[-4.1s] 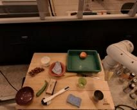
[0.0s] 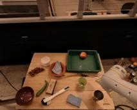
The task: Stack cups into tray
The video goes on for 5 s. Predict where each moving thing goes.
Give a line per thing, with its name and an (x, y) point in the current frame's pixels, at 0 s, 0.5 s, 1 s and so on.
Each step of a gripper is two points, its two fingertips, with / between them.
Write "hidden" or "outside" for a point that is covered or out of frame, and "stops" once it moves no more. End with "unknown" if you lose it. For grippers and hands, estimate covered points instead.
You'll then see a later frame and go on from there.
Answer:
robot's right gripper: (111, 97)/(97, 83) (111, 98)/(97, 85) (112, 100)/(97, 87) (112, 101)/(97, 88) (113, 102)/(98, 89) (111, 102)/(95, 91) (108, 102)/(92, 93) (107, 102)/(92, 95) (102, 100)/(97, 98) (101, 98)/(100, 97) (104, 95)/(102, 95)

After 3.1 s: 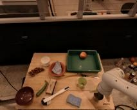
dark metal cup: (98, 96) (98, 96) (99, 95) (100, 95) (100, 95) (101, 94) (101, 93) (100, 92) (99, 91) (98, 90) (97, 88)
robot's right gripper: (108, 102)/(91, 94) (106, 101)/(93, 96) (101, 99)/(98, 98) (101, 97)/(100, 97) (104, 95)/(103, 94) (106, 96)/(99, 93) (110, 99)/(94, 91) (106, 97)/(97, 92) (104, 96)/(99, 94) (104, 94)/(101, 93) (105, 93)/(103, 91)

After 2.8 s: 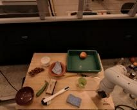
dark metal cup: (102, 94) (101, 93) (99, 91) (98, 90) (97, 89) (96, 88) (95, 86) (94, 85) (93, 84) (92, 83) (91, 81)
robot's right gripper: (108, 99)/(95, 92) (109, 99)/(95, 92) (104, 96)/(99, 94) (103, 95)/(101, 94) (105, 94)/(102, 92) (106, 92)/(103, 90) (106, 90)/(101, 88) (102, 87)/(100, 86) (98, 83)/(97, 83) (95, 83)/(93, 82) (92, 82)/(90, 81)

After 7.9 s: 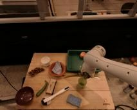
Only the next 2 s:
dark metal cup: (86, 75) (84, 76) (83, 78) stops
robot's right gripper: (87, 75)/(85, 75) (84, 77)/(83, 76) (84, 80)/(81, 78) (89, 82)/(76, 77) (90, 82)/(75, 76)

